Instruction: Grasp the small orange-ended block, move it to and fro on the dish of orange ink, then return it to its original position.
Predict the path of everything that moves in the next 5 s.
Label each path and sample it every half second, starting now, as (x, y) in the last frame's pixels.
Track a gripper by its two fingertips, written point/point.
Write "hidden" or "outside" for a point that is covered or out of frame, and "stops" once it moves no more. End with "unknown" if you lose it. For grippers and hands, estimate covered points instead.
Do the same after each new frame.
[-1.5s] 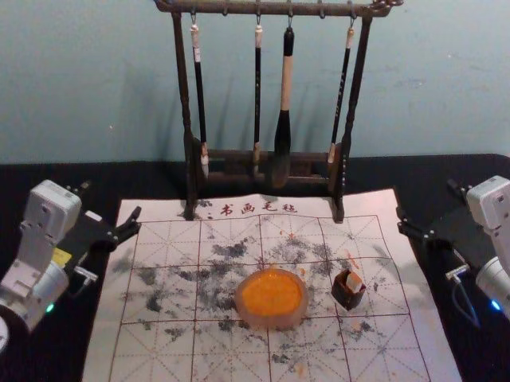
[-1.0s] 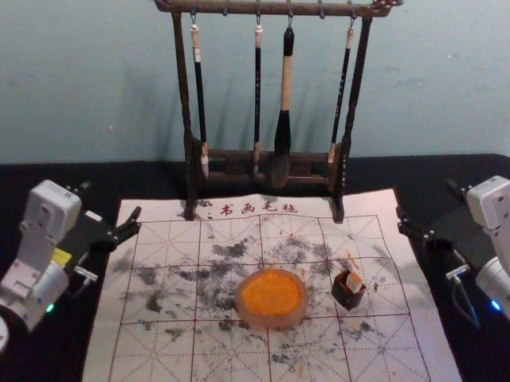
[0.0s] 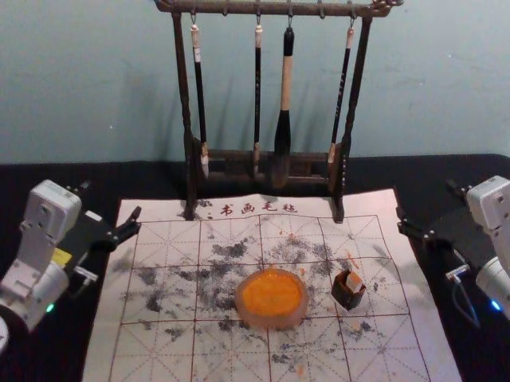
robot's right gripper: (401, 207)/(448, 182) (401, 230)/(445, 202) (385, 303)/(423, 265) (348, 303)/(387, 269) (342, 291)/(382, 260) (335, 294)/(374, 263) (334, 294)/(373, 263) (334, 294)/(373, 263) (340, 288)/(365, 268) (351, 281)/(358, 276) (353, 280)/(357, 277)

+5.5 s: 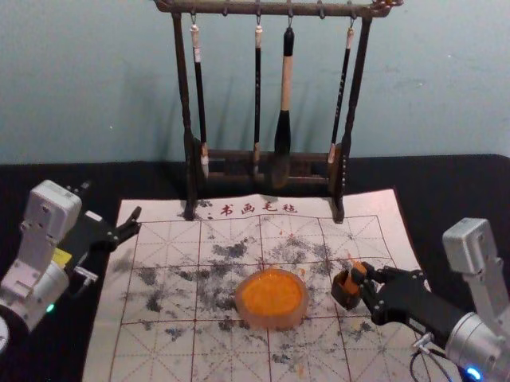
small orange-ended block: (355, 279) (326, 267) (295, 256) (271, 259) (270, 264) (274, 267) (272, 267) (272, 269) (276, 270) (280, 276) (272, 277)
robot's right gripper: (358, 269)/(362, 267) (357, 234)/(361, 231) (305, 219)/(308, 216) (272, 249)/(275, 246) (271, 253)/(274, 250) (275, 256)/(278, 253) (272, 255)/(275, 252) (274, 256)/(276, 253) (277, 258)/(280, 255) (283, 265)/(286, 262) (277, 273)/(279, 270)

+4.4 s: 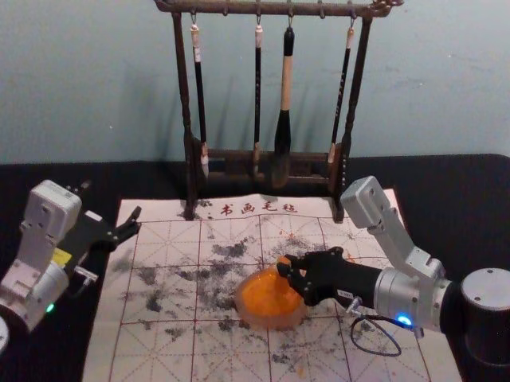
small orange-ended block: (281, 275) (274, 276) (266, 278) (262, 277) (273, 272) (285, 274) (283, 284) (269, 286) (263, 282) (274, 274) (282, 275)
robot's right gripper: (283, 264)/(285, 261) (279, 271)/(282, 268) (265, 275)/(267, 272) (261, 265)/(264, 262) (275, 258)/(277, 256) (288, 262)/(291, 259) (284, 275)/(287, 272) (267, 281)/(270, 278) (263, 270)/(266, 267) (275, 262)/(278, 259) (286, 262)/(289, 259)

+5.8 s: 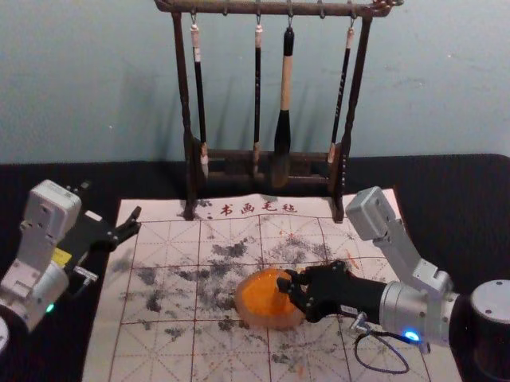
small orange-ended block: (281, 290) (264, 290) (262, 281) (273, 275) (276, 272) (275, 259) (297, 251) (325, 253) (353, 266) (357, 269) (355, 272)
robot's right gripper: (282, 279)/(285, 276) (263, 281)/(265, 278) (263, 269)/(266, 266) (275, 262)/(278, 259) (278, 261)/(281, 258) (277, 248)/(279, 245) (287, 231)/(290, 228) (340, 244)/(343, 241) (362, 256)/(365, 254) (362, 257)/(366, 255) (358, 260)/(361, 258)

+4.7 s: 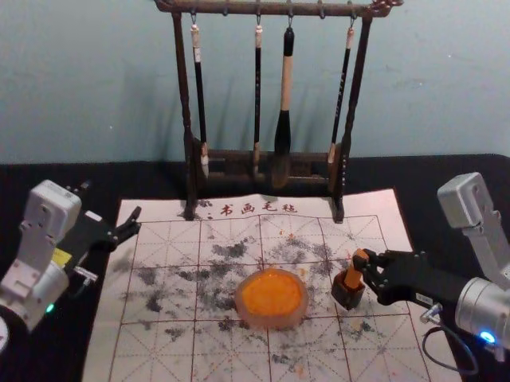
small orange-ended block: (356, 269) (355, 274) (353, 279) (352, 282) stops
robot's right gripper: (359, 257)/(363, 255) (357, 263)/(361, 260) (355, 269)/(358, 267) (353, 272)/(356, 269) (347, 274)/(359, 265) (338, 281)/(367, 258) (336, 252)/(375, 224) (380, 216)/(428, 195) (381, 225)/(429, 205) stops

